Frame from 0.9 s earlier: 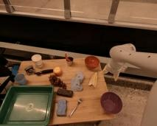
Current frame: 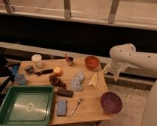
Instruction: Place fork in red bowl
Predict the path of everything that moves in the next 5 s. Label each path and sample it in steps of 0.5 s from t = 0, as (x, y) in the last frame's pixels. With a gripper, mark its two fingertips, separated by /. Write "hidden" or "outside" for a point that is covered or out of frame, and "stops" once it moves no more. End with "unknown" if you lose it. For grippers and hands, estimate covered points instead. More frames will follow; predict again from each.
robot's right gripper: (104, 73)/(118, 79) (104, 73)/(118, 79) (103, 73)/(117, 79) (100, 76)/(114, 81) (91, 85)/(106, 90) (89, 87)/(103, 91) (83, 91)/(97, 94) (78, 95)/(91, 97) (78, 96)/(90, 99) (84, 97)/(86, 98) (85, 96)/(86, 96)

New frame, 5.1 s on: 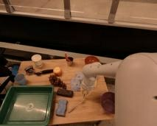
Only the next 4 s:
metal fork: (78, 105) (81, 93) (83, 71) (85, 66) (86, 64) (93, 57) (95, 58) (93, 60) (90, 62)
crumpled light blue cloth: (78, 82) (78, 82) (78, 70) stops
robot's right gripper: (85, 95)/(86, 95) (89, 83)/(90, 84) (91, 65)/(92, 65) (91, 57)/(92, 57) (92, 57)/(93, 57) (99, 50)/(100, 50) (103, 50)/(104, 50) (100, 56)/(102, 57) (92, 57)/(100, 62)

